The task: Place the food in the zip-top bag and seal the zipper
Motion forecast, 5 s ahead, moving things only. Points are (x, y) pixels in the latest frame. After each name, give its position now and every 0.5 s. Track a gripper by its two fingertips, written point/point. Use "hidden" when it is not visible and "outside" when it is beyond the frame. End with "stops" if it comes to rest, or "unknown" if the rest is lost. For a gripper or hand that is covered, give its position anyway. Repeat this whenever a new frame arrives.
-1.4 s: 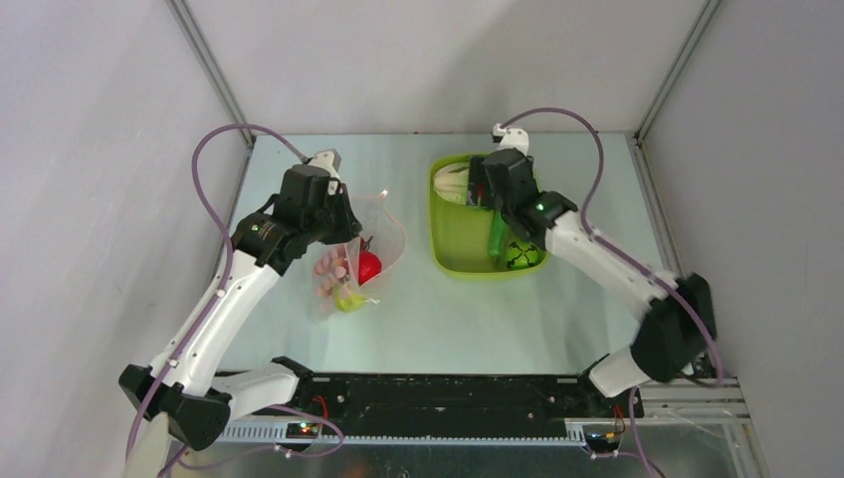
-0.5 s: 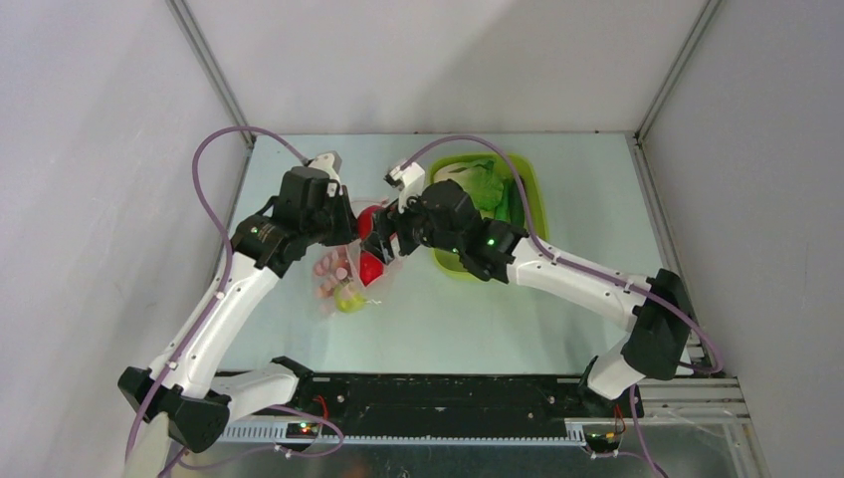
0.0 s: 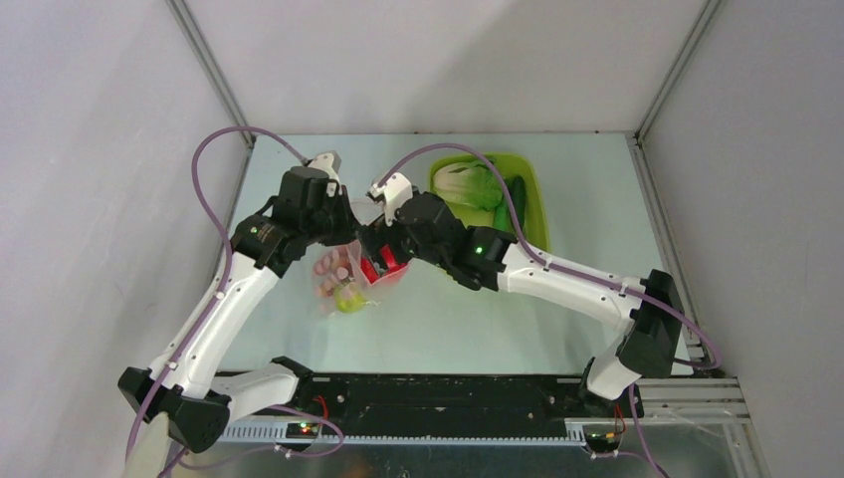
small toy watermelon: hidden hidden (522, 254) (522, 254) (521, 255) (519, 254) (484, 246) (422, 232) (387, 233) (387, 244) (389, 247)
right gripper: (374, 271)/(394, 256) (420, 255)/(443, 247) (466, 240)/(492, 238) (495, 247)/(526, 243) (499, 256)/(533, 251) (501, 255)/(532, 251) (469, 252)/(497, 240) (407, 247)/(434, 219) (375, 250)/(392, 218) (372, 253)/(392, 238) (387, 257)/(387, 222)

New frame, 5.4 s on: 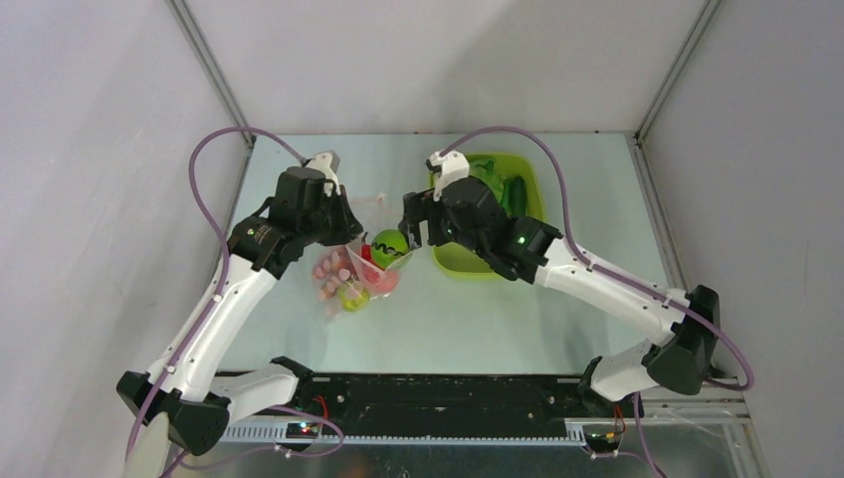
clear zip-top bag: (360, 257) (360, 257) (359, 255) (375, 253) (379, 254) (367, 256) (353, 256) (352, 256) (366, 255) (372, 255) (374, 255)
red peach: (381, 279) (377, 281) (375, 277) (383, 285) (379, 293) (366, 297) (353, 299) (349, 299) (358, 297) (364, 295) (366, 294)
small toy watermelon: (389, 248) (389, 252) (377, 252) (372, 252) (364, 255) (355, 260) (341, 262) (339, 264) (352, 263) (359, 263) (363, 263)
red fruit with stem: (368, 259) (368, 259) (365, 260) (388, 263) (393, 266) (382, 267) (370, 264) (364, 261) (371, 258) (376, 257) (380, 258)
pink grape bunch: (332, 275) (330, 273) (331, 275) (385, 268) (406, 270) (386, 275) (372, 276) hidden hidden hidden hidden
yellow-green pear: (353, 297) (351, 296) (351, 294) (388, 298) (397, 305) (379, 310) (363, 311) (352, 313) stops
left gripper: (361, 234)/(357, 236) (361, 234)/(357, 236) (361, 231)/(357, 235) (347, 222)/(344, 227) (340, 217)/(337, 222) (333, 215)/(331, 220) (316, 214)/(314, 219) (322, 214)/(320, 219) (347, 214)/(345, 218) (359, 215)/(357, 219) (363, 216)/(360, 220)
right gripper: (409, 247)/(407, 205) (410, 251)/(407, 232) (400, 239)/(398, 234) (395, 227)/(394, 222) (387, 222)/(387, 217) (385, 223)/(385, 219) (378, 227)/(378, 223) (389, 226)/(397, 224) (429, 217)/(452, 218) (466, 210)/(495, 218) (478, 212)/(508, 221)

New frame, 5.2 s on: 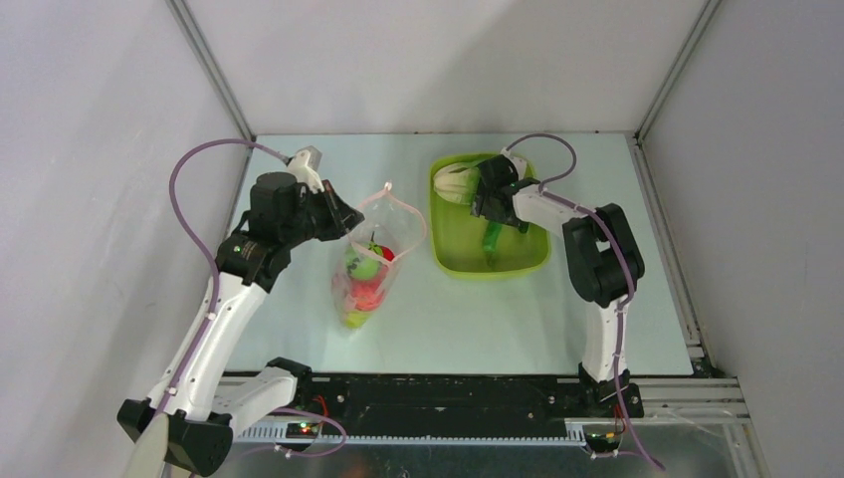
long green pepper: (498, 215) (498, 214) (502, 205) (491, 181) (423, 146) (393, 126) (380, 173) (376, 196) (374, 213) (374, 218) (374, 222)
dark green cucumber: (520, 205) (520, 208) hidden (512, 218) hidden (504, 214) stops
right gripper: (477, 215)/(508, 222) (487, 219)/(506, 222) (494, 207)/(509, 212) (480, 197)/(495, 203) (411, 166)/(426, 200) (380, 146)/(397, 184) (370, 193)/(386, 225) (366, 217)/(382, 247) (363, 233)/(379, 266) (374, 219)/(386, 252) (387, 198)/(394, 232)

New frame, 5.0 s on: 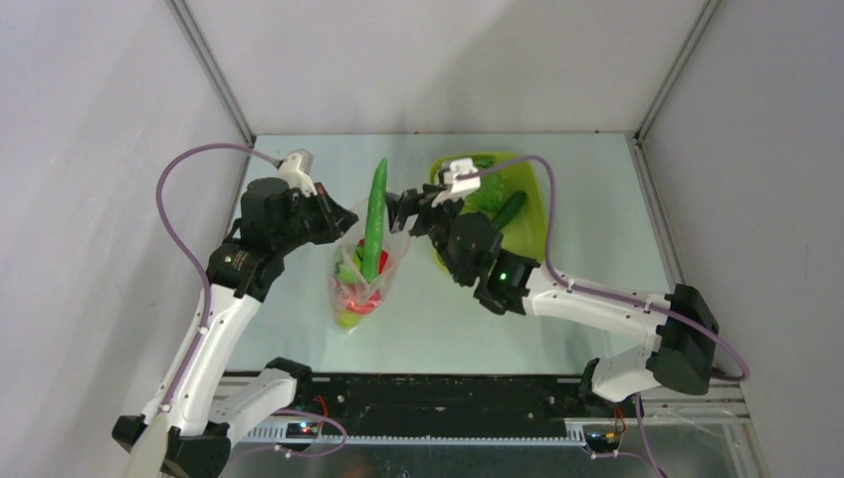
clear zip-top bag: (368, 260) (368, 260) (368, 260) (369, 265) (371, 274) (375, 276) (379, 277) (381, 276) (381, 275) (381, 277) (376, 283)
red peach: (361, 300) (361, 300) (361, 300) (368, 304) (369, 314) (379, 311) (390, 308) (397, 305) (397, 305) (395, 306) (383, 318)
small toy watermelon: (353, 271) (353, 271) (353, 271) (357, 275) (361, 281) (365, 283) (370, 285) (371, 287) (371, 287) (369, 288) (360, 292)
long green pepper: (374, 222) (374, 223) (374, 223) (380, 249) (381, 274) (388, 269) (395, 262) (395, 254) (393, 252) (393, 256) (389, 275)
red fruit with stem: (374, 261) (374, 261) (374, 261) (381, 264) (386, 274) (386, 271) (385, 266) (384, 264) (382, 265) (383, 266) (388, 273)
pink grape bunch: (347, 294) (347, 294) (347, 294) (348, 293) (349, 298) (354, 299) (359, 300) (363, 301) (363, 302) (362, 303) (356, 308)
yellow-green pear: (350, 316) (350, 316) (350, 316) (351, 317) (351, 322) (360, 325) (369, 328) (377, 329) (377, 329) (374, 329) (361, 334)
right gripper: (388, 195)/(394, 230) (379, 187)/(387, 214) (369, 178)/(380, 198) (365, 205)/(378, 228) (364, 229)/(377, 250) (370, 235)/(383, 252) (375, 240)/(389, 254) (384, 232)/(397, 250) (382, 223)/(394, 249) (375, 228)/(388, 253) (369, 253)/(384, 268)

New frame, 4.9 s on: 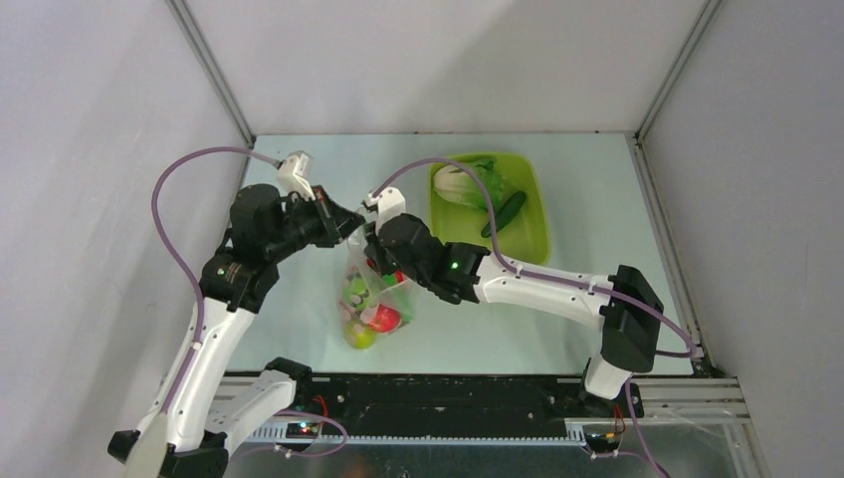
dark green cucumber: (504, 214) (504, 214) (504, 214) (504, 214) (504, 214) (504, 214) (508, 216) (509, 207) (470, 180) (404, 191) (373, 216)
right gripper: (369, 252)/(384, 268) (369, 260)/(384, 267) (373, 242)/(390, 258) (376, 223)/(396, 250) (453, 197)/(479, 211) (485, 204)/(516, 218) (496, 213)/(520, 224) (501, 210)/(518, 217) (462, 196)/(478, 216) (398, 214)/(421, 239) (370, 238)/(396, 262)

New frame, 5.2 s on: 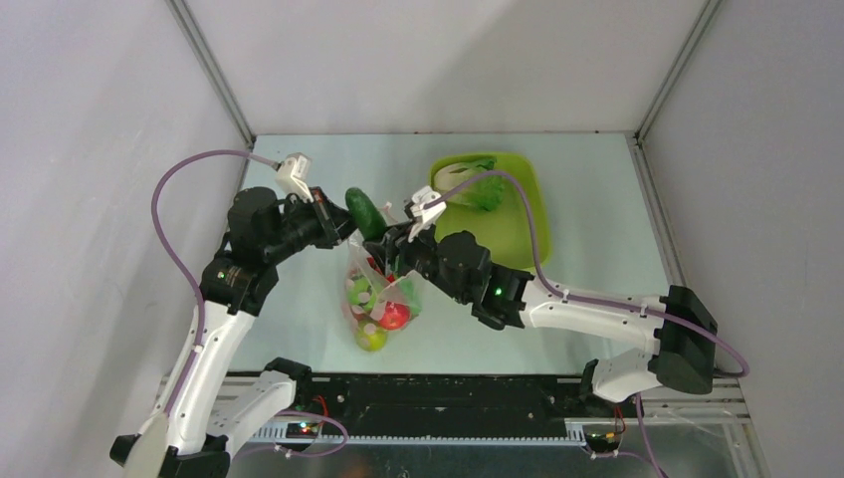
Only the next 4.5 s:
clear zip-top bag: (382, 279) (382, 279) (382, 279) (382, 277) (382, 240) (368, 258) (372, 277) (382, 298) (400, 281) (382, 280)
red peach: (393, 316) (393, 316) (393, 316) (394, 314) (420, 276) (396, 287) (414, 305) (365, 287) (370, 300) (365, 281)
small toy watermelon: (364, 294) (363, 295) (363, 296) (364, 294) (388, 261) (352, 279) (371, 299) (392, 317) (406, 303) (394, 304)
long green pepper: (397, 263) (397, 262) (397, 261) (395, 260) (388, 230) (369, 250) (380, 270) (409, 306) (420, 265) (410, 290)
dark green cucumber: (371, 223) (378, 251) (379, 262) (378, 262) (364, 247) (347, 262) (352, 287) (399, 325) (421, 284) (401, 305)
red fruit with stem: (382, 273) hidden hidden hidden hidden (375, 245) (381, 263) (389, 281) (384, 278) (392, 272)
pink grape bunch: (367, 309) (367, 309) (367, 309) (368, 308) (395, 275) (371, 295) (389, 314) (351, 308) (378, 325) (352, 298)
yellow-green pear: (372, 337) (372, 337) (372, 337) (374, 335) (420, 294) (392, 308) (416, 324) (381, 326) hidden (380, 313)
left gripper: (364, 219)/(361, 223) (365, 219)/(362, 223) (363, 220)/(360, 224) (357, 221)/(354, 225) (336, 211)/(335, 217) (295, 193)/(339, 222) (298, 192)/(339, 222) (338, 209)/(369, 246) (332, 220)/(373, 257) (328, 215)/(368, 251)
right gripper: (367, 244)/(393, 268) (377, 242)/(398, 270) (393, 243)/(405, 266) (409, 253)/(413, 260) (385, 214)/(387, 219) (376, 216)/(378, 220) (376, 234)/(378, 239) (374, 246)/(378, 250) (373, 231)/(377, 235) (371, 223)/(374, 227)

